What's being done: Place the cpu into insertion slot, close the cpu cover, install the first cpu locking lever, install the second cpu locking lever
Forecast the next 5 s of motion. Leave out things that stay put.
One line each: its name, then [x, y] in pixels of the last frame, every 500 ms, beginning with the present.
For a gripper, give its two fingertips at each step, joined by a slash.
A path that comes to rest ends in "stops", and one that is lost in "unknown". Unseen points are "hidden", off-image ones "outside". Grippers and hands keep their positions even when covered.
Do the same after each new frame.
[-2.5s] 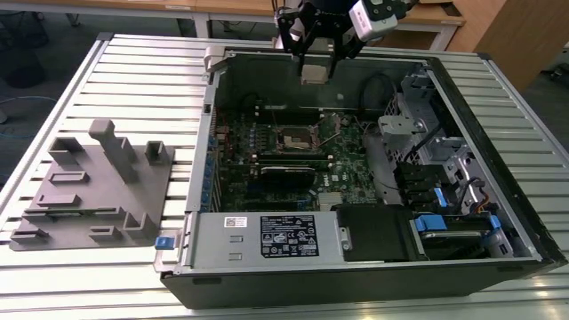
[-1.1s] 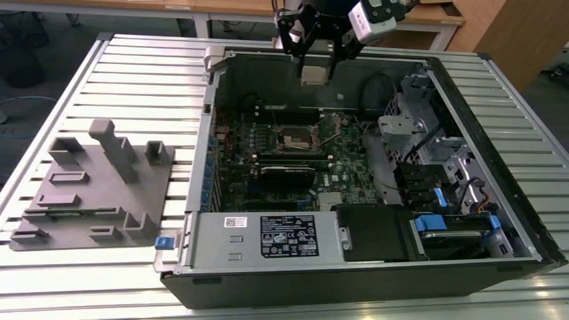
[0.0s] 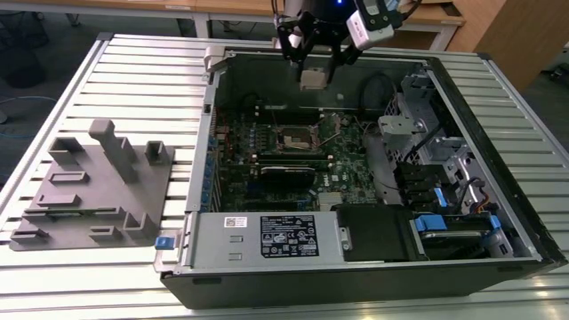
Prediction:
square silver CPU chip: [313, 80] [312, 84] [311, 87] [311, 89] [311, 92] [310, 94] stops
gripper: [324, 91]/[299, 90] [323, 95]/[299, 94] [322, 98]/[298, 97] [321, 102]/[298, 101] [321, 104]/[297, 103] stops

